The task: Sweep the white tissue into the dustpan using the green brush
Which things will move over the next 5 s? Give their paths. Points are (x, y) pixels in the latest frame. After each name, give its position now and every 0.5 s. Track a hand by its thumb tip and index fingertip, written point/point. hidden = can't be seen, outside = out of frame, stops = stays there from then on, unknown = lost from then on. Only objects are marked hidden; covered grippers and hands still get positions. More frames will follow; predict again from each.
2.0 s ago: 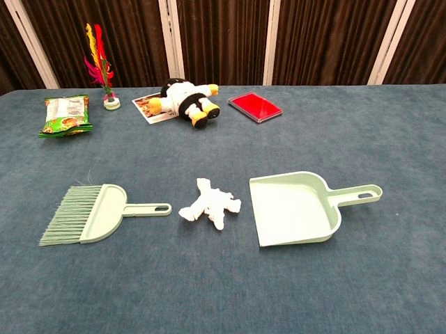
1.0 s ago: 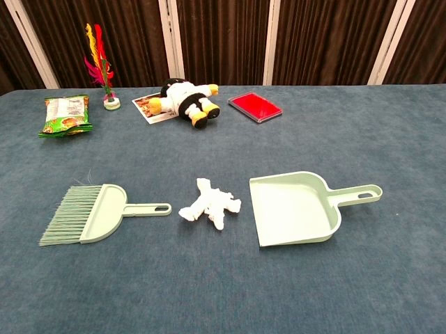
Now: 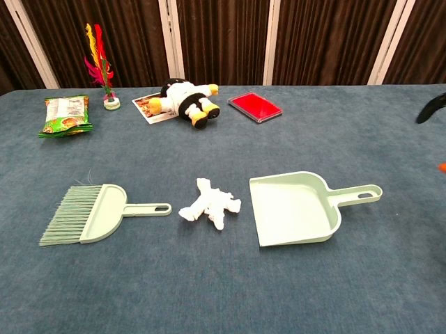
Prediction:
green hand brush: (96, 214) (96, 214) (96, 214) (96, 214) (96, 214) (96, 214) (96, 214) (96, 214) (96, 214) (96, 214) (105, 210)
green dustpan: (301, 208) (301, 208) (301, 208) (300, 209) (299, 208) (305, 197) (313, 192) (318, 195) (320, 200) (323, 202) (322, 202)
left robot hand: outside outside outside outside outside outside (69, 155)/(75, 128) (95, 181)/(101, 155) (123, 209)/(129, 186) (135, 220)/(139, 200) (147, 212)/(149, 194)
right robot hand: (439, 166)/(419, 122) (374, 193)/(359, 161) (361, 207)/(349, 180) (356, 208)/(347, 189) (354, 203)/(346, 187) (361, 190)/(354, 174) (371, 182)/(362, 167) (376, 183)/(367, 168) (378, 187)/(369, 172) stops

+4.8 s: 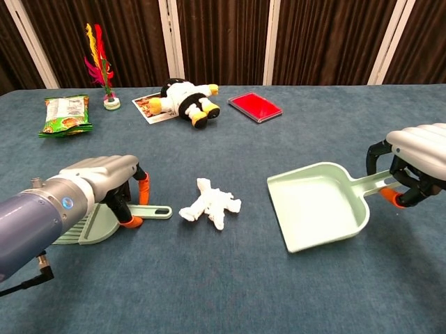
green hand brush: (96, 215) (118, 202) (146, 192) (187, 188) (233, 181) (262, 155) (249, 122) (227, 151) (254, 170) (288, 164) (257, 144)
green dustpan: (323, 205) (321, 198) (312, 199) (310, 200) (308, 202) (305, 204) (298, 208) (290, 214) (291, 217) (295, 217) (302, 214)
crumpled white tissue: (210, 204) (210, 204) (210, 204) (216, 203) (241, 201) (265, 197) (262, 194) (254, 198) (267, 202) (296, 203) (303, 199)
left robot hand: (140, 222)/(143, 205) (157, 196)/(157, 178) (181, 181)/(179, 163) (223, 174)/(219, 156) (266, 163)/(261, 145) (288, 130)/(280, 113) (270, 92)/(260, 75) (244, 127)/(237, 109) (277, 148)/(269, 129) (311, 140)/(301, 121) (276, 122)/(268, 102)
right robot hand: (381, 191)/(371, 175) (379, 188)/(370, 172) (369, 188)/(360, 173) (366, 190)/(357, 175) (364, 193)/(355, 178) (361, 196)/(353, 180) (355, 200)/(347, 185) (348, 207)/(340, 191) (349, 210)/(340, 194) (352, 209)/(344, 194) (359, 207)/(351, 192)

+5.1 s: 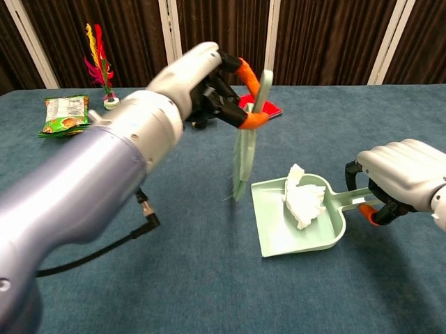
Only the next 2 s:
green hand brush: (248, 139) (201, 97) (151, 85) (99, 132) (130, 189)
left robot hand: (266, 118)/(259, 97) (214, 78)/(210, 60) (160, 68)/(158, 48) (100, 116)/(105, 101) (126, 154)/(160, 79)
right robot hand: (360, 207)/(352, 191) (364, 207)/(355, 191) (367, 196)/(338, 150) (376, 187)/(346, 142) (383, 178)/(353, 131)

